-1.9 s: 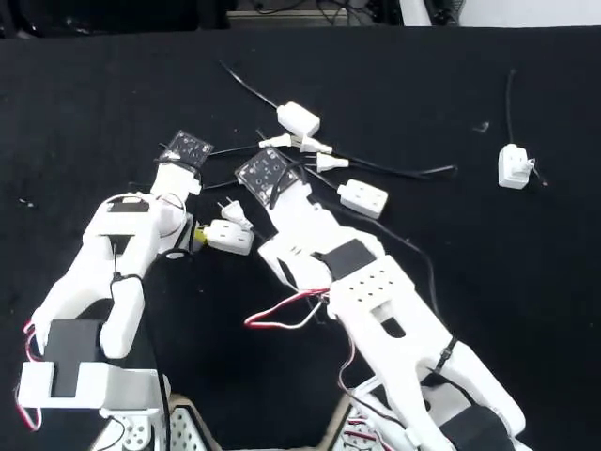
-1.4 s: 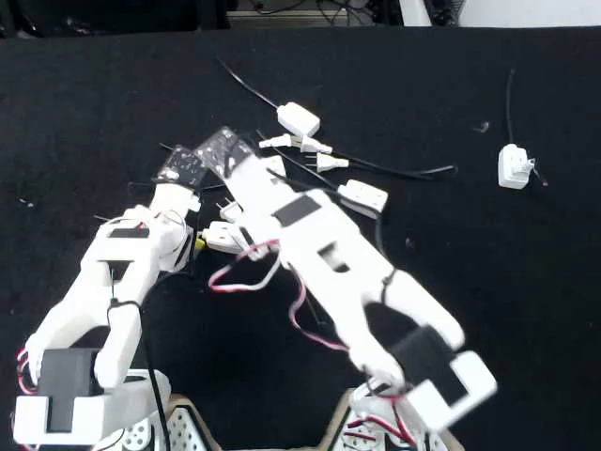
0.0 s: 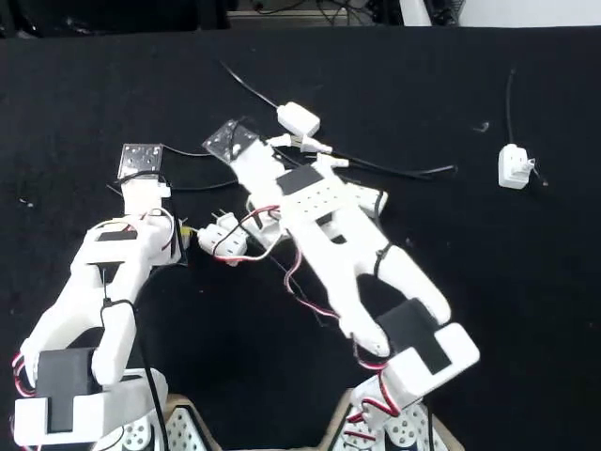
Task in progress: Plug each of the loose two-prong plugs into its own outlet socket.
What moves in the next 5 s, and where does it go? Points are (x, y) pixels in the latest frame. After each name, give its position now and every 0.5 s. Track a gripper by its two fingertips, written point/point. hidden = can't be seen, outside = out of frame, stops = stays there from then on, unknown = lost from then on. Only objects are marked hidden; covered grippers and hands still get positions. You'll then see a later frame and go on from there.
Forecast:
white two-prong plug with black cord: (231, 225) (246, 216) (262, 207) (268, 228) (268, 270) (265, 280) (258, 276) (258, 258) (260, 235) (257, 202) (257, 203)
left gripper: (192, 232)/(185, 226) (192, 232)/(185, 226) (192, 232)/(185, 226) (192, 232)/(185, 226) (192, 232)/(185, 226) (192, 232)/(185, 226) (192, 232)/(185, 226) (192, 232)/(185, 226) (196, 222)/(188, 218) (216, 174)/(206, 178) (239, 197)/(228, 201)
right gripper: (239, 234)/(247, 225) (252, 225)/(260, 216) (265, 215)/(274, 207) (270, 236)/(279, 228) (270, 277)/(279, 268) (265, 286)/(274, 278) (258, 281)/(266, 273) (258, 264)/(267, 256) (260, 242)/(268, 233) (258, 210)/(267, 202) (259, 211)/(267, 203)

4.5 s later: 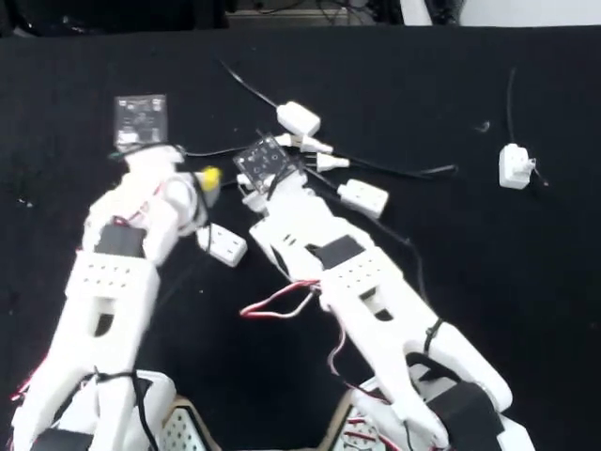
white two-prong plug with black cord: (257, 202) (257, 203) (248, 216) (247, 220) (237, 233) (238, 235) hidden hidden (231, 237) stops
left gripper: (216, 174)/(206, 178) (239, 197)/(228, 201) (239, 207)/(229, 211) (231, 210)/(221, 215) (230, 212)/(220, 218) (232, 224)/(221, 227) (190, 243)/(180, 241) (168, 244)/(160, 240) (157, 234)/(149, 231) stops
right gripper: (258, 210)/(267, 202) (259, 211)/(267, 203) (251, 225)/(259, 216) (250, 228)/(257, 218) (239, 241)/(247, 231) (239, 241)/(247, 232) (235, 241)/(243, 231) (233, 242)/(241, 232) (232, 243)/(239, 234) stops

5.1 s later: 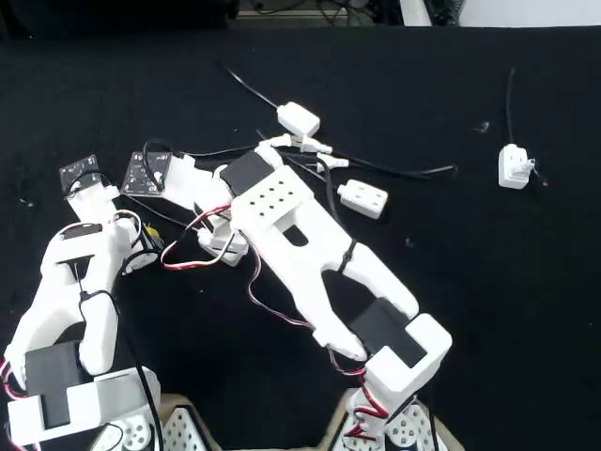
white two-prong plug with black cord: (227, 241) (245, 258) (263, 275) (263, 275) (263, 275) (263, 275) (267, 269) (258, 227) (251, 208) (240, 213) (232, 222)
left gripper: (155, 232)/(147, 229) (155, 232)/(147, 229) (155, 232)/(147, 229) (155, 232)/(147, 229) (155, 232)/(147, 229) (155, 232)/(147, 229) (155, 232)/(147, 229) (141, 204)/(134, 201) (182, 189)/(174, 188) (208, 186)/(198, 188) (214, 200)/(203, 204)
right gripper: (228, 245)/(235, 236) (237, 250)/(245, 236) (246, 256)/(254, 237) (250, 265)/(259, 247) (255, 275)/(264, 257) (259, 285)/(269, 267) (268, 276)/(275, 266) (258, 235)/(267, 226) (252, 216)/(260, 207) (242, 222)/(250, 213) (234, 231)/(243, 223)

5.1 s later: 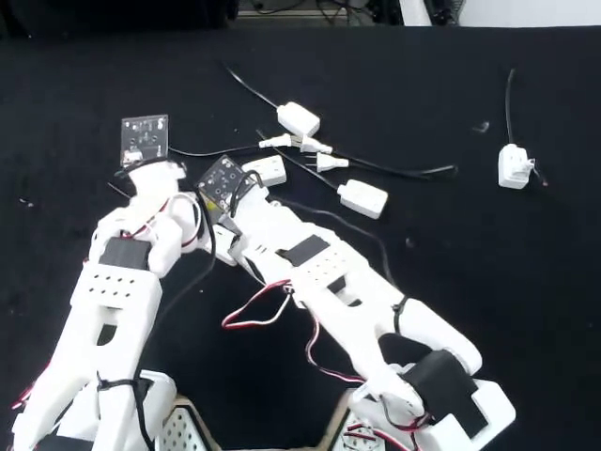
left gripper: (214, 204)/(204, 208) (218, 212)/(208, 216) (218, 213)/(207, 216) (217, 219)/(207, 222) (212, 217)/(202, 219) (210, 216)/(200, 218) (210, 219)/(201, 222) (212, 216)/(202, 220) (192, 208)/(182, 212) (168, 234)/(159, 235) (159, 245)/(149, 244)

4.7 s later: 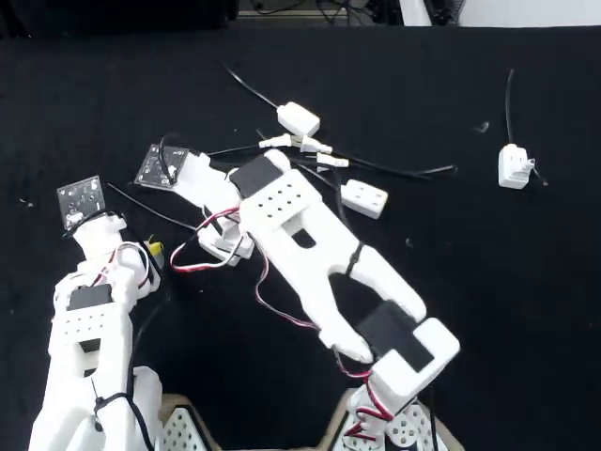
white outlet socket with black cord: (222, 244) (222, 244) (222, 245) (223, 246) (223, 246) (223, 246) (223, 246) (223, 246) (223, 246) (223, 242) (214, 235)
left gripper: (159, 245)/(149, 244) (159, 245)/(149, 244) (159, 245)/(149, 244) (159, 245)/(149, 244) (159, 245)/(149, 244) (159, 245)/(149, 244) (159, 245)/(149, 244) (159, 245)/(149, 244) (159, 245)/(149, 244) (147, 245)/(138, 244) (139, 246)/(130, 245)
right gripper: (231, 242)/(239, 233) (231, 242)/(239, 233) (228, 242)/(236, 233) (225, 241)/(234, 233) (224, 241)/(234, 233) (224, 241)/(234, 233) (224, 241)/(234, 233) (224, 241)/(234, 233) (224, 241)/(234, 234) (218, 252)/(235, 228) (207, 253)/(225, 225)

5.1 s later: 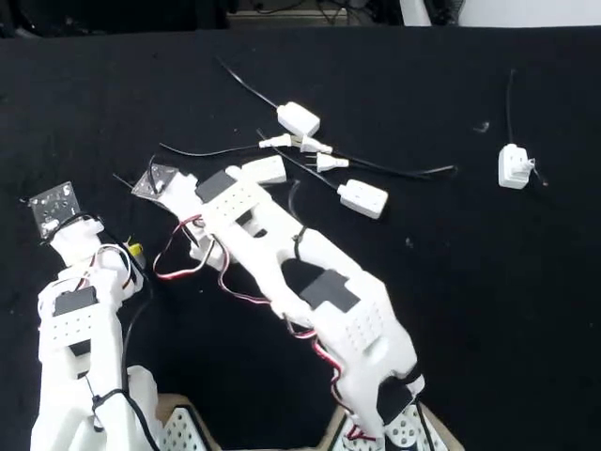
white outlet socket with black cord: (213, 234) (269, 167) hidden hidden (578, 162) (552, 169) hidden hidden (541, 175) stops
right gripper: (206, 250)/(224, 225) (271, 182)/(289, 157) (565, 105)/(593, 108) (564, 132)/(593, 136) (563, 158)/(592, 164) (554, 156)/(587, 165) (540, 71)/(580, 74) (434, 32)/(475, 25) (334, 79)/(369, 68) (324, 148)/(352, 137) (326, 186)/(350, 173)

